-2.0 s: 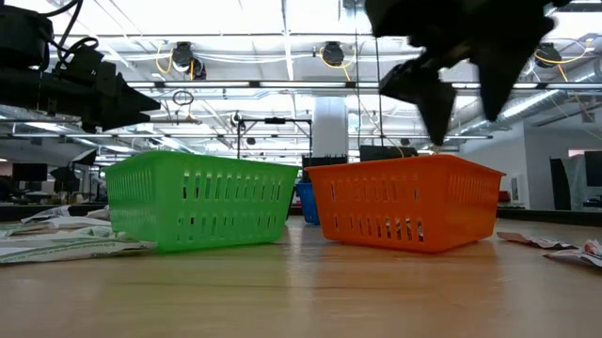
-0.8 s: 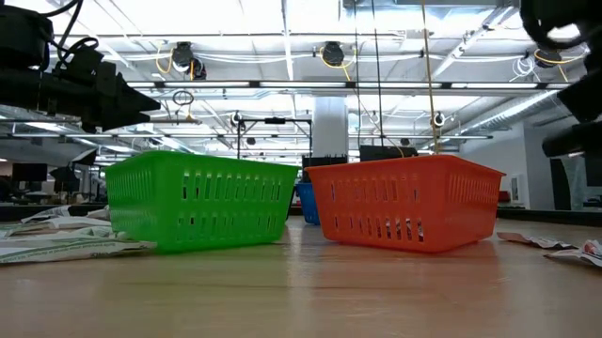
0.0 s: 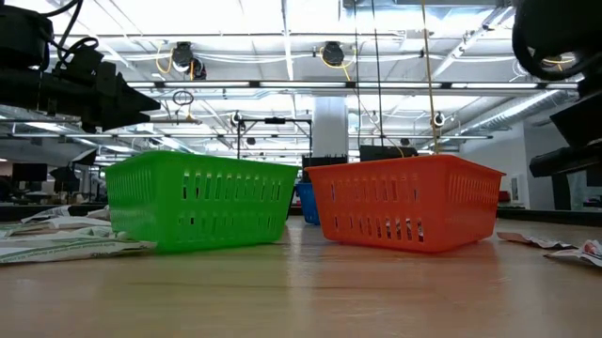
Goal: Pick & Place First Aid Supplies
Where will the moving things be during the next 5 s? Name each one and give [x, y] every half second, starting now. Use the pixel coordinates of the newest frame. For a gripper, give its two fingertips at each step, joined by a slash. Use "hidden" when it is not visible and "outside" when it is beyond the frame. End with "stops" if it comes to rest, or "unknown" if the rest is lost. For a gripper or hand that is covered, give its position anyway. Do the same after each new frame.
red and white bandage packet: hidden hidden [529, 125] [477, 119] [418, 154] hidden hidden hidden hidden hidden hidden
robot's right gripper: outside outside [569, 132]/[569, 132] [462, 118]/[462, 118] [418, 163]/[418, 163] [421, 193]/[413, 194] [413, 170]/[406, 170] [479, 151]/[463, 154] [594, 146]/[558, 148] outside outside

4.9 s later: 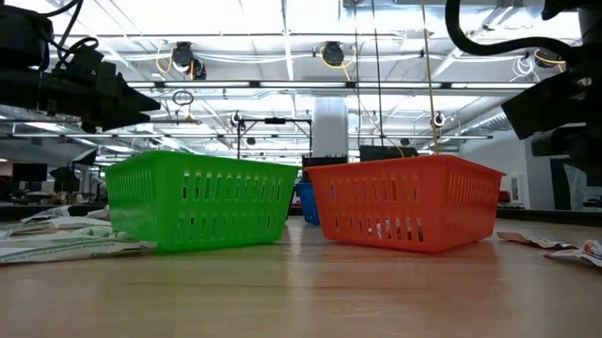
red and white bandage packet: hidden [596, 222] [585, 149] [438, 111] [401, 145] [399, 194] hidden hidden hidden hidden hidden
robot's right gripper: outside outside [598, 142]/[597, 142] [442, 116]/[442, 116] [409, 152]/[409, 152] [412, 195]/[410, 195] [406, 167]/[408, 168] [424, 140]/[445, 143] [550, 110]/[580, 116] outside outside

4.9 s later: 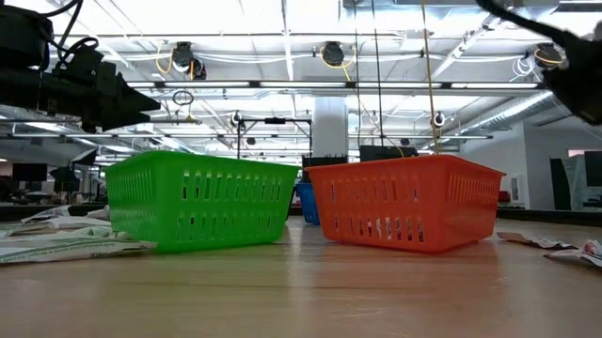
red and white bandage packet: hidden hidden hidden hidden [472, 115] [415, 137] [407, 186] hidden hidden hidden hidden
robot's right gripper: outside outside outside outside [467, 120]/[467, 120] [420, 139]/[420, 139] [421, 202]/[421, 202] [421, 189]/[414, 190] [387, 124]/[411, 132] [437, 125]/[471, 132] [536, 140]/[575, 143]

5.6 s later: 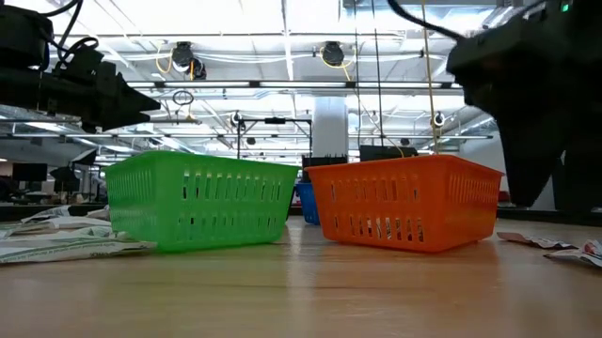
red and white bandage packet: [535, 241] [535, 241] [558, 197] [577, 144] [519, 127] [431, 162] hidden hidden hidden hidden hidden
robot's right gripper: [520, 196]/[564, 207] [534, 230]/[573, 234] [575, 231]/[576, 231] outside [507, 120]/[507, 120] [443, 164]/[443, 164] [434, 183]/[430, 183] [434, 156]/[442, 161] [474, 131]/[502, 138] [544, 112]/[578, 122] [555, 172]/[587, 175]

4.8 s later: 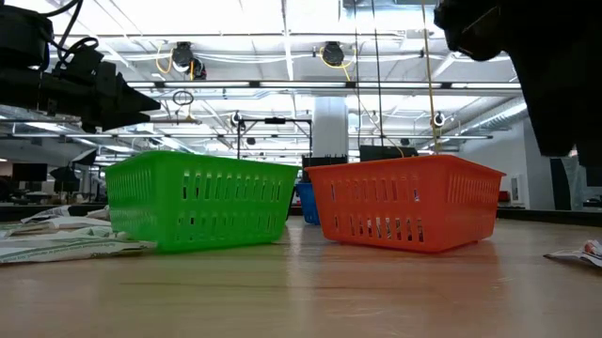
red and white bandage packet: [580, 254] [580, 254] [573, 250] [569, 136] [505, 95] [432, 141] hidden hidden hidden hidden hidden
robot's right gripper: [549, 150]/[583, 157] [570, 225]/[600, 221] [600, 265]/outside [580, 143]/[580, 143] [510, 96]/[510, 96] [429, 142]/[429, 142] [410, 188]/[409, 189] [404, 142]/[387, 152] [355, 104]/[350, 105] [388, 106]/[394, 103] [424, 98]/[432, 100]

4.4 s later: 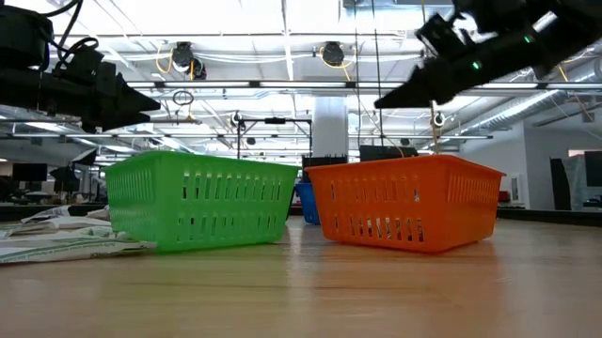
robot's left gripper: [152, 118]/[163, 106] [152, 118]/[163, 106] [152, 118]/[163, 106] [152, 118]/[163, 106] [152, 118]/[163, 106] [152, 118]/[163, 106] [148, 114]/[159, 98] [173, 84]/[182, 49] [169, 59]/[174, 7] [149, 63]/[153, 8] [74, 113]/[72, 87]
robot's right gripper: [373, 99]/[376, 97] [417, 101]/[425, 100] [440, 107]/[450, 110] [454, 83]/[464, 89] [457, 74]/[467, 80] stops

